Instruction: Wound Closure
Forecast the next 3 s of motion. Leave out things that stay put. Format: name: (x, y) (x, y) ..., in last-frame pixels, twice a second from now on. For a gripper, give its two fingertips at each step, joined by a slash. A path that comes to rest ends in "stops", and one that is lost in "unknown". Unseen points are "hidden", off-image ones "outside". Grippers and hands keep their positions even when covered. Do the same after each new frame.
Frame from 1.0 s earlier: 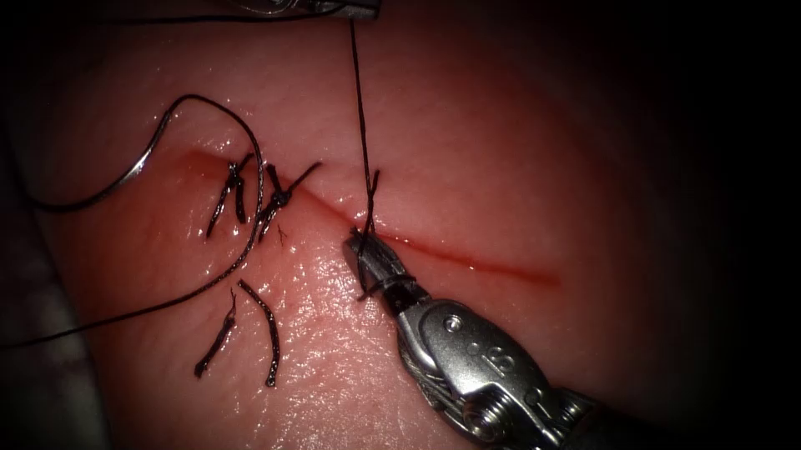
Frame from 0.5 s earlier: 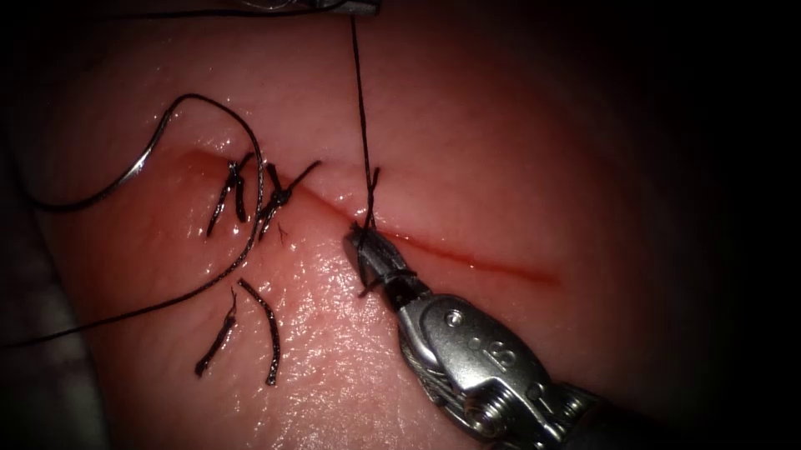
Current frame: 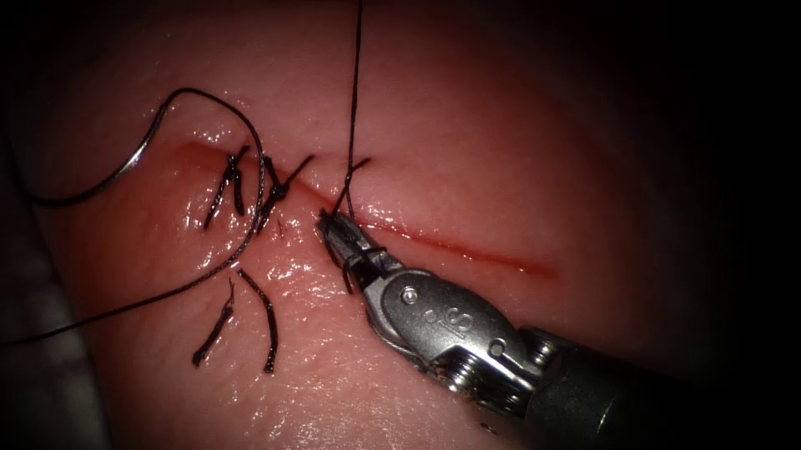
black suture thread: (352, 135) (352, 138) (370, 162) (377, 164) (379, 168) (376, 169) (373, 170)
right gripper: (323, 221)/(333, 214) (320, 229)/(328, 221) (324, 260)/(335, 252) (353, 273)/(365, 264) (364, 291)/(379, 281) (348, 291)/(365, 281) (332, 291)/(352, 280)

